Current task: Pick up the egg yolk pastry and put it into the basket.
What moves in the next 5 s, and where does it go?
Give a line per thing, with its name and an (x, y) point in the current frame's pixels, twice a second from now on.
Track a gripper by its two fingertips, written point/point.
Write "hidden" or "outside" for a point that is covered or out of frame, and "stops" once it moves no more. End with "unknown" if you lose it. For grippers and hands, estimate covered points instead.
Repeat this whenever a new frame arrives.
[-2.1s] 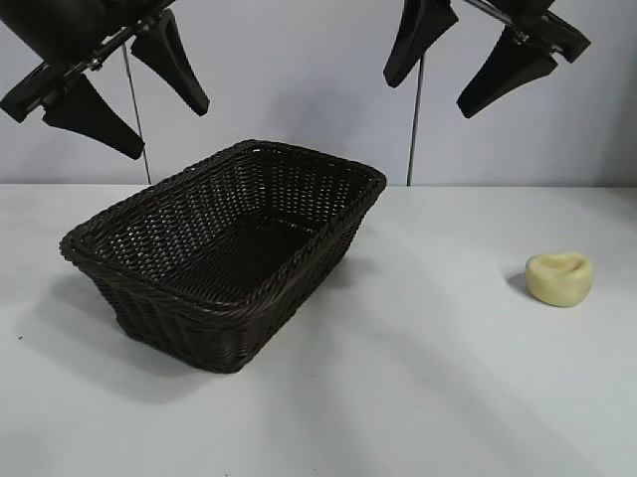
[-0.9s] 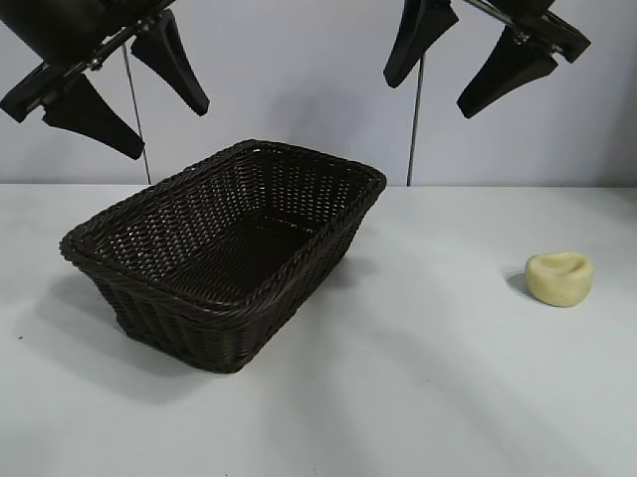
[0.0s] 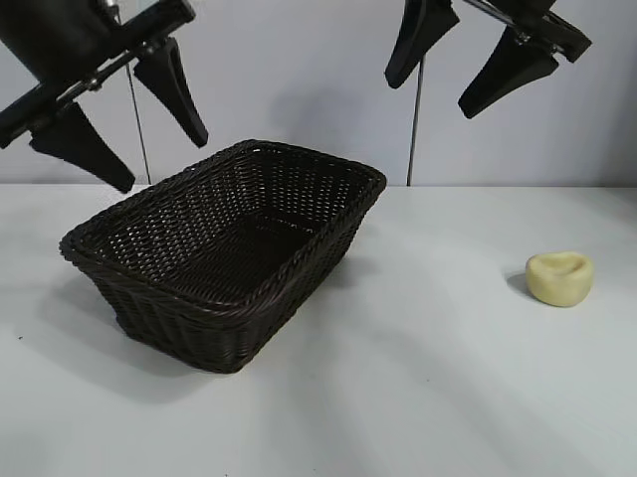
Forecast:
dark wicker basket: (225, 254) (225, 254) (225, 254) (225, 254) (225, 254) (225, 254) (238, 258) (243, 260) (243, 242) (294, 227) (300, 258)
left gripper: (128, 190)/(203, 145) (76, 252)/(161, 196) (77, 300)/(157, 238) (88, 302)/(158, 234) (89, 310)/(159, 242) (101, 321)/(162, 253) (121, 323)/(156, 276) (120, 313)/(131, 290) (97, 280)/(111, 263) (133, 240)/(150, 232) (154, 248)/(170, 243)

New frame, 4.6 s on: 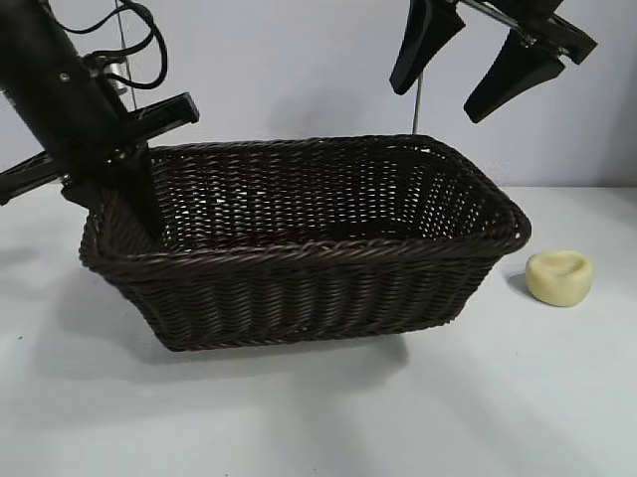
dark wicker basket: (302, 241) (299, 265) (303, 272) (302, 277) stops
left gripper: (141, 243)/(158, 236) (158, 250)/(175, 245) (167, 254)/(184, 250) (127, 252)/(210, 242) (122, 216)/(205, 194) (118, 181)/(199, 147) (115, 165)/(197, 127) stops
right gripper: (397, 92)/(471, 120) (397, 92)/(471, 120) (397, 92)/(471, 120) (397, 92)/(471, 120) (398, 94)/(472, 121) (399, 95)/(473, 123) (400, 96)/(474, 124) (465, 103)/(542, 126) (536, 143)/(614, 160) (532, 216)/(608, 231) (534, 270)/(592, 275)

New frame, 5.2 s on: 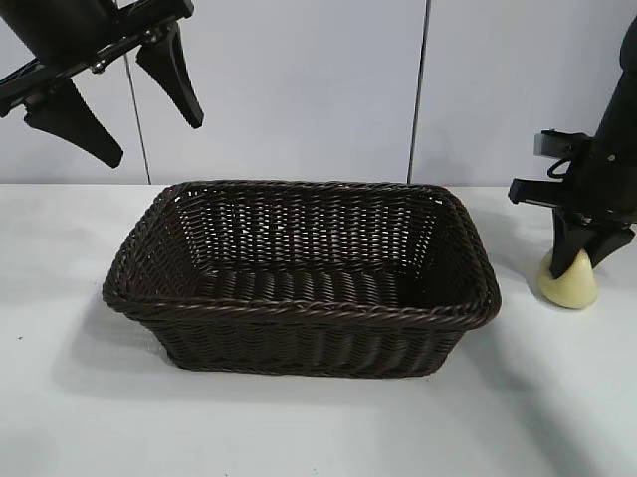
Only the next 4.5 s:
pale yellow egg yolk pastry: (568, 279) (571, 227) (535, 144) (425, 150) (343, 198) (337, 228) (330, 259) (324, 290) stops
right gripper: (556, 275)/(589, 266) (562, 223)/(596, 212) (525, 140)/(562, 125) (416, 148)/(455, 127) (335, 196)/(370, 179) (367, 178)/(408, 171) (398, 161)/(445, 163) (430, 144)/(482, 154) (456, 133)/(507, 148) (481, 122)/(531, 143)

